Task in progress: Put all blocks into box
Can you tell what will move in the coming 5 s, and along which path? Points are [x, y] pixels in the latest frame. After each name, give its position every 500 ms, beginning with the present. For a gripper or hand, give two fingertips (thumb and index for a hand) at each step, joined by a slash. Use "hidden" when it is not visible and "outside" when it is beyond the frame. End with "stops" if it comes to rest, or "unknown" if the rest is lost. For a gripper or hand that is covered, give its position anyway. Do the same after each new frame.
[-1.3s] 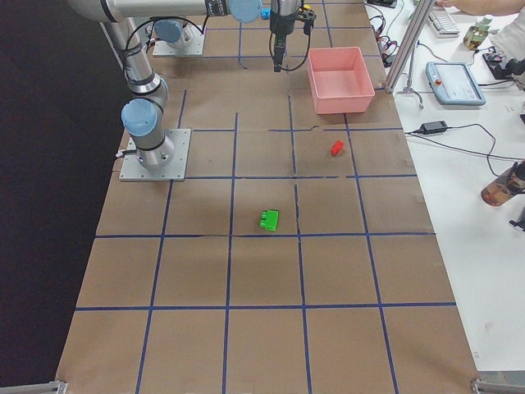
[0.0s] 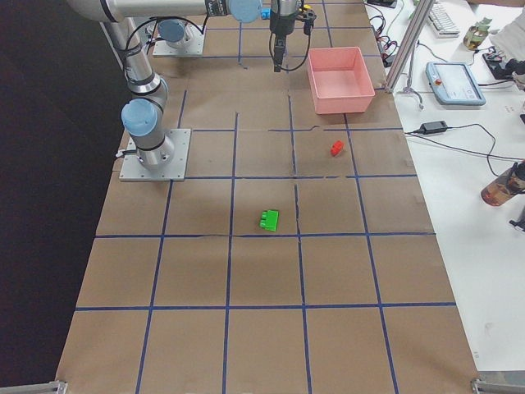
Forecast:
blue block: [268, 13] [268, 13] [268, 13] [268, 13] hidden hidden hidden [268, 13] [271, 11] [273, 8] [295, 7]
robot's left gripper: outside outside outside outside outside/[282, 5] [278, 3]/[282, 11] [272, 11]/[276, 19] [268, 15]/[272, 22] [268, 16]/[271, 23] [272, 16]/[273, 18] [292, 7]/[292, 7]
robot's right gripper: [279, 57]/[277, 72] [279, 57]/[277, 72] [279, 57]/[277, 72] [280, 58]/[278, 73] [283, 60]/[282, 76] [292, 84]/[294, 102] [299, 133]/[301, 154] [298, 181]/[299, 205] [294, 205]/[293, 228] [285, 211]/[283, 232] [277, 212]/[275, 234]

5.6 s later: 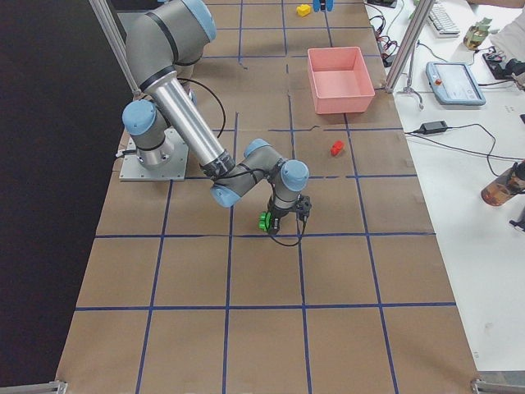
green block: [267, 221] [295, 203] [320, 165] [341, 116] [335, 93] [330, 79] [329, 85] hidden hidden hidden hidden
blue block: [322, 5] [336, 29] hidden hidden hidden [346, 73] [346, 73] hidden hidden hidden hidden
robot's left gripper: [321, 12]/[321, 13] [340, 35]/[339, 36] [339, 50]/[338, 52] [342, 31]/[336, 40] outside/[326, 10] outside/[315, 6] [306, 2]/[311, 10] [301, 8]/[308, 16] [298, 10]/[305, 18] [297, 11]/[302, 16] [302, 6]/[307, 11]
robot's right gripper: [271, 217]/[269, 233] [292, 207]/[292, 223] [335, 158]/[337, 173] [346, 113]/[347, 126] [341, 81]/[340, 93] [333, 76]/[332, 86] [338, 67]/[336, 82] [352, 68]/[353, 83] [358, 97]/[369, 112] [344, 128]/[359, 141] [331, 139]/[346, 152]

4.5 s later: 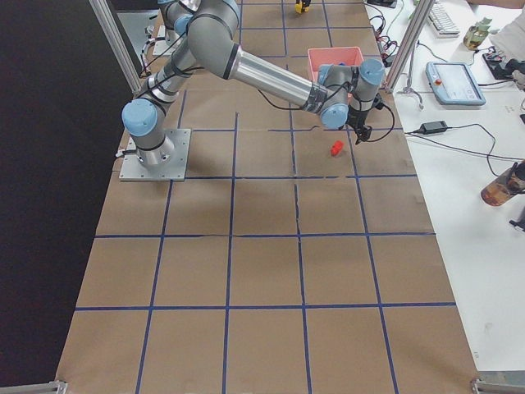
red block: [336, 148] [339, 146] [343, 144] [350, 131] [360, 110] [354, 92] [339, 75] [338, 82] [338, 91] stops
yellow block: [301, 8] [314, 12] [326, 15] hidden hidden hidden [326, 71] stops
human hand: outside outside outside outside outside outside outside outside [480, 16]/[472, 16] [485, 21]/[481, 23] [491, 26]/[493, 33]
robot's left gripper: [297, 11]/[302, 16] [303, 6]/[308, 11] [323, 12]/[324, 19] [327, 36]/[324, 43] [331, 49]/[326, 57] [321, 31]/[315, 43] [297, 6]/[292, 17] outside/[273, 2] outside outside outside
robot's right gripper: [342, 129]/[358, 143] [330, 140]/[345, 153] [336, 146]/[342, 151] [360, 132]/[365, 138] [368, 112]/[371, 118] [358, 85]/[360, 92] [340, 71]/[340, 77] [337, 69]/[337, 80] [342, 66]/[342, 81] [343, 68]/[344, 84] [323, 69]/[324, 85]

